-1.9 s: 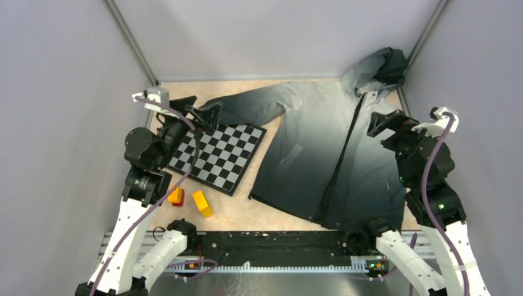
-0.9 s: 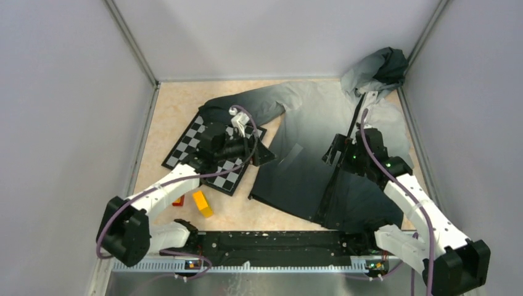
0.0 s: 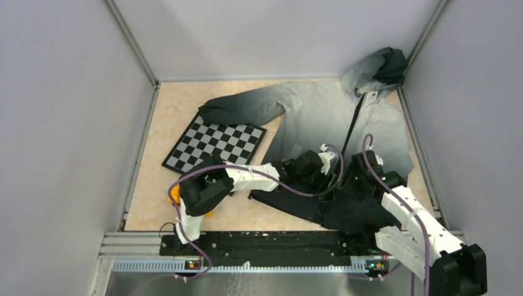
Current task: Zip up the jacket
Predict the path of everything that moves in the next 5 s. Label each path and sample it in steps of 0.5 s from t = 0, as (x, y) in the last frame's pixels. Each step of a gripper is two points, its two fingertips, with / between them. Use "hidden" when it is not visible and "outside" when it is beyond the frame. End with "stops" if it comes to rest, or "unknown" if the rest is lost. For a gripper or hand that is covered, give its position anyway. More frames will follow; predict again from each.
left gripper: (333, 196)/(332, 181) (334, 184)/(333, 174) (321, 182)/(322, 173) (319, 183)/(317, 171) (314, 183)/(311, 169) (307, 185)/(304, 170) (309, 184)/(306, 170) (316, 191)/(312, 178) (327, 209)/(323, 197) (320, 219)/(322, 206) (320, 207)/(320, 194)
right gripper: (337, 189)/(349, 195) (338, 188)/(348, 193) (336, 187)/(346, 192) (326, 187)/(337, 192) (319, 191)/(337, 198) (319, 191)/(336, 197) (323, 191)/(336, 195) (324, 187)/(333, 195) stops

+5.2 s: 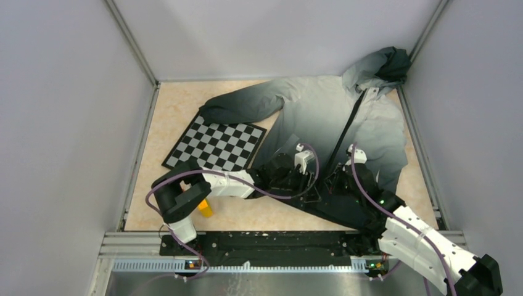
right gripper: (324, 182)/(331, 193) (324, 183)/(331, 193) (325, 186)/(333, 194) (324, 187)/(333, 193) (323, 186)/(333, 192) (323, 185)/(331, 193) (323, 186)/(329, 194) (324, 184)/(330, 193) (326, 183)/(333, 193) (326, 190)/(334, 197) (325, 193)/(334, 199)

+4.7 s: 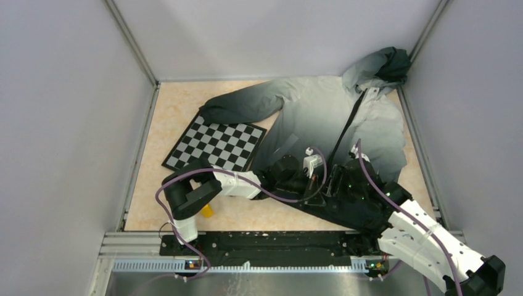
left gripper: (325, 204)/(324, 195) (325, 204)/(324, 195) (323, 199)/(321, 189) (318, 192)/(317, 181) (319, 195)/(323, 185) (321, 199)/(327, 189) (318, 198)/(324, 189) (319, 199)/(325, 191) (314, 193)/(318, 188) (308, 188)/(308, 183) (312, 181)/(311, 177)

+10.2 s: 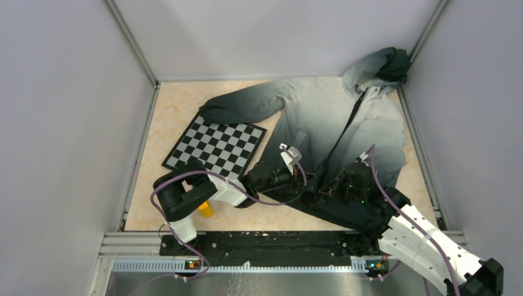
left gripper: (315, 177)/(315, 174) (315, 177)/(315, 175) (315, 178)/(315, 176) (315, 181)/(314, 179) (319, 185)/(319, 181) (320, 186)/(319, 182) (322, 186)/(317, 178) (314, 185)/(309, 174) (311, 191)/(308, 179) (311, 195)/(309, 183) (311, 194)/(309, 183)

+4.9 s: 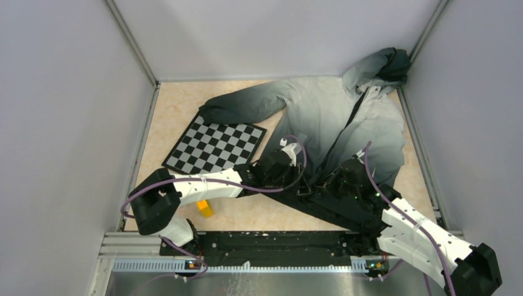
left gripper: (311, 194)/(309, 183) (311, 196)/(311, 186) (310, 200)/(311, 189) (309, 200)/(309, 191) (309, 201)/(307, 192) (310, 202)/(308, 194) (310, 203)/(308, 196) (303, 199)/(303, 195) (298, 200)/(299, 197) stops
right gripper: (315, 185)/(317, 187) (315, 185)/(317, 187) (315, 182)/(316, 185) (313, 182)/(316, 186) (312, 184)/(320, 189) (312, 184)/(323, 191) (312, 185)/(323, 191) (308, 176)/(321, 183) (312, 161)/(325, 173) (309, 183)/(312, 193) (304, 189)/(306, 199)

